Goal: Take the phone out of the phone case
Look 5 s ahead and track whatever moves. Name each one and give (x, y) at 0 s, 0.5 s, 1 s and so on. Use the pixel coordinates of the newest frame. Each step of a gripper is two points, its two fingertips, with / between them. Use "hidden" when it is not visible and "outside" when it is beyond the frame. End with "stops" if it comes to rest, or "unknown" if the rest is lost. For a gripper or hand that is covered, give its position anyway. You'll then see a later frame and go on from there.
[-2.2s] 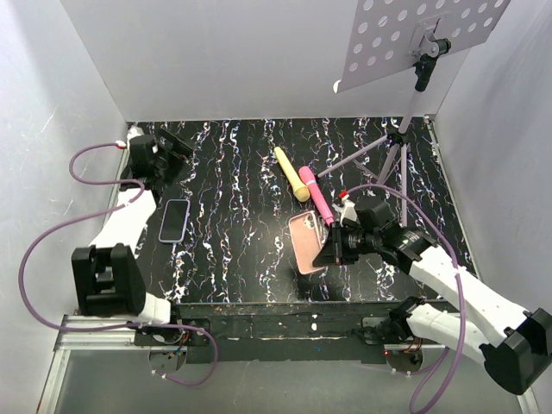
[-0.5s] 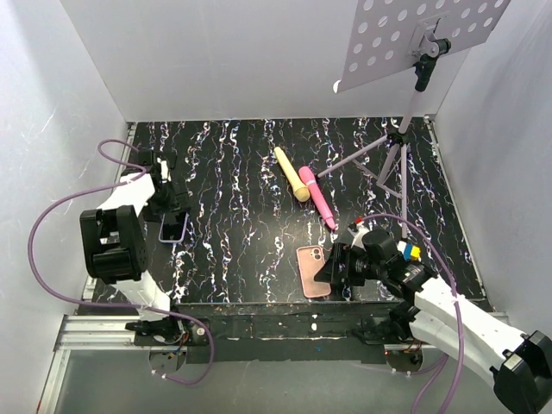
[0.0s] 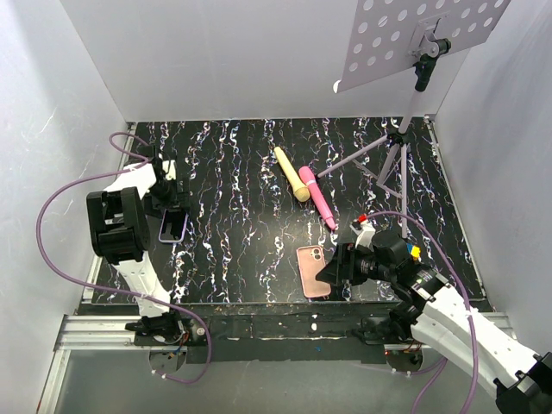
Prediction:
black smartphone: (174, 221) (175, 221) (184, 222) (208, 227) (261, 230) (293, 236) (299, 236) (308, 225) (308, 222) (299, 219) (297, 218)
lavender phone case: (174, 221) (175, 221) (184, 222) (208, 227) (261, 230) (293, 236) (299, 236) (308, 225) (308, 222) (299, 219) (297, 218)
robot's left gripper: (163, 218)/(189, 214) (166, 219)/(189, 217) (176, 218)/(196, 218) (199, 219)/(220, 219) (257, 214)/(276, 224) (285, 229)/(301, 247) (292, 228)/(308, 246) (281, 211)/(305, 229) (269, 211)/(280, 216) (260, 222)/(269, 224) (268, 223)/(270, 224)
robot's right gripper: (317, 276)/(333, 274) (317, 276)/(333, 274) (319, 274)/(337, 272) (313, 254)/(333, 254) (306, 229)/(325, 231) (303, 230)/(316, 232) (305, 238)/(307, 239) (318, 228)/(319, 228) (324, 222)/(325, 222) (315, 218)/(315, 218) (312, 217)/(312, 217)

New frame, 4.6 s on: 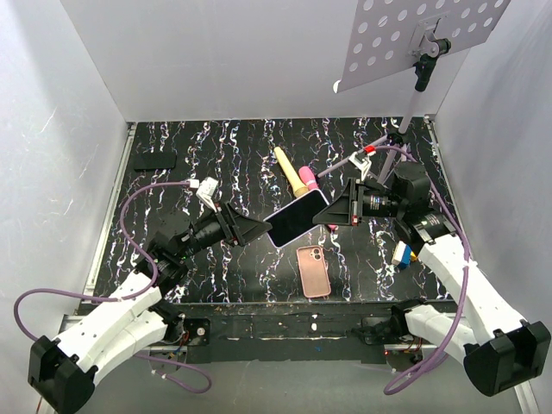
black smartphone: (297, 218) (297, 218) (297, 217) (295, 212) (303, 199) (304, 194) (306, 197) (307, 199) (306, 203) (306, 204) (307, 196)
lavender phone case: (297, 218) (297, 218) (297, 217) (295, 212) (303, 199) (304, 194) (306, 197) (307, 199) (306, 203) (306, 204) (307, 196)
robot's left gripper: (263, 223)/(270, 225) (269, 225)/(270, 226) (274, 228)/(274, 229) (272, 227)/(272, 227) (280, 216)/(279, 217) (285, 212)/(283, 214) (286, 221)/(283, 224) (291, 229)/(289, 233) (287, 234)/(285, 239) (288, 235)/(286, 240) (290, 229)/(289, 234)
robot's right gripper: (313, 218)/(314, 218) (312, 217)/(312, 217) (313, 214)/(313, 214) (306, 205)/(306, 205) (314, 192)/(313, 193) (318, 183)/(317, 184) (318, 180)/(317, 180) (317, 180)/(315, 180) (311, 184)/(309, 184) (310, 182)/(308, 182) (308, 175)/(306, 176)

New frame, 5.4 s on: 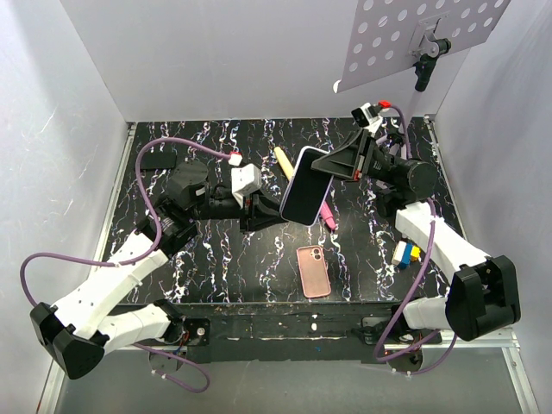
black smartphone: (307, 186) (307, 183) (303, 179) (297, 168) (297, 176) (299, 201) (303, 214) (306, 218) (306, 217) (307, 218) (312, 216)
lavender phone case: (307, 186) (307, 183) (303, 179) (297, 168) (297, 176) (299, 201) (303, 214) (306, 218) (306, 217) (307, 218) (312, 216)
robot's left gripper: (288, 210)/(289, 215) (289, 213)/(292, 217) (291, 209)/(292, 211) (287, 192)/(288, 192) (277, 195)/(278, 195) (256, 224)/(270, 232) (280, 224)/(285, 229) (288, 230)/(290, 231) (281, 230)/(285, 231) (286, 236)/(290, 237) (297, 238)/(299, 238)
robot's right gripper: (310, 163)/(308, 164) (307, 159)/(304, 160) (305, 153)/(303, 155) (303, 137)/(300, 139) (302, 148)/(298, 152) (302, 179)/(300, 182) (302, 190)/(302, 192) stops

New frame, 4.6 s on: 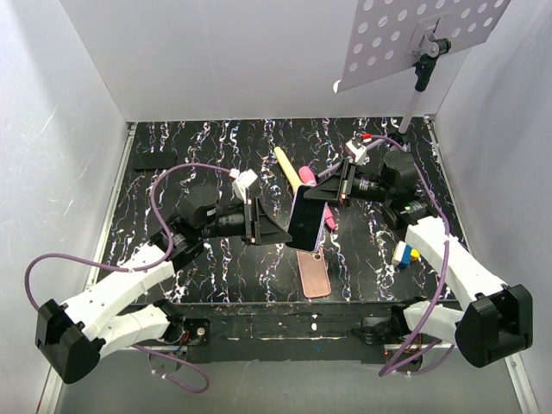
black smartphone: (307, 218) (312, 216) (315, 215) (306, 204) (283, 180) (275, 178) (275, 175) (278, 177) (279, 181) (259, 172) (174, 202)
lavender phone case: (307, 218) (312, 216) (315, 215) (306, 204) (283, 180) (275, 178) (275, 175) (278, 177) (289, 177) (304, 186) (317, 200)
robot's left gripper: (287, 238)/(291, 238) (299, 238)/(300, 237) (308, 233)/(308, 233) (297, 219)/(298, 219) (280, 199)/(280, 198) (275, 194)/(275, 193) (275, 191)/(275, 190) (277, 193)/(277, 192) (274, 195)/(274, 194) (262, 187)/(262, 186) (184, 195)/(185, 194)
robot's right gripper: (305, 193)/(305, 194) (306, 190)/(306, 191) (308, 188)/(307, 188) (306, 188)/(307, 190) (313, 199)/(312, 200) (297, 205)/(298, 206) (295, 206)/(296, 209) (289, 199)/(289, 201) (297, 197)/(297, 197) (314, 204)/(314, 204) (327, 221)/(328, 221)

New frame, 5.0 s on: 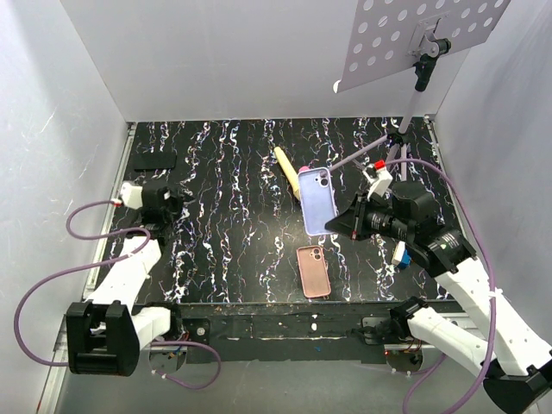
black smartphone: (168, 204) (156, 193) (155, 187) (154, 182) stops
lavender phone case: (317, 201) (328, 212) (326, 212) (325, 212) (327, 215) (319, 224) (305, 254) (290, 269) (288, 271) stops
robot's left gripper: (178, 197)/(178, 195) (156, 193)/(156, 192) (156, 182)/(155, 181) (158, 178)/(158, 176) (160, 181)/(160, 177) (165, 185)/(159, 166) (172, 204)/(167, 177) (208, 201)/(220, 179) (213, 219)/(227, 204) (214, 222)/(227, 209) (215, 223)/(229, 209)
robot's right gripper: (328, 223)/(328, 223) (337, 235)/(337, 235) (336, 235)/(336, 235) (334, 235)/(334, 235) (336, 238)/(336, 238) (332, 244)/(332, 244) (318, 272)/(318, 272) (298, 288)/(298, 288) (297, 287)/(298, 287) (291, 285)/(298, 288) (286, 284)/(298, 288)

